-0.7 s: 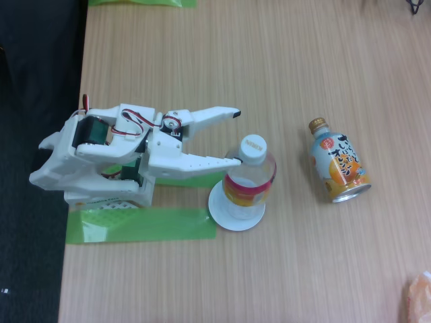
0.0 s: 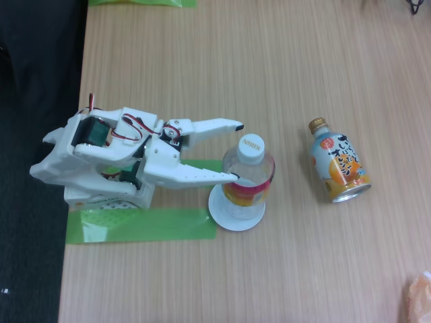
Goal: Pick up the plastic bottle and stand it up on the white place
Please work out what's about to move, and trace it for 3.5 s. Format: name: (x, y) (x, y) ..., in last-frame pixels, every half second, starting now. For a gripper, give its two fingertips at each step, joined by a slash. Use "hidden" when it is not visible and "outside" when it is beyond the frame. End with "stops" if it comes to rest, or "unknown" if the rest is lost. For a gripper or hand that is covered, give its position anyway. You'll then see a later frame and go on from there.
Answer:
gripper: (238, 173)/(246, 137) (220, 141)/(226, 101) (225, 108)/(217, 59) (125, 74)/(89, 42) (121, 71)/(72, 53) (67, 75)/(45, 78) (35, 83)/(35, 83) (31, 84)/(31, 85)

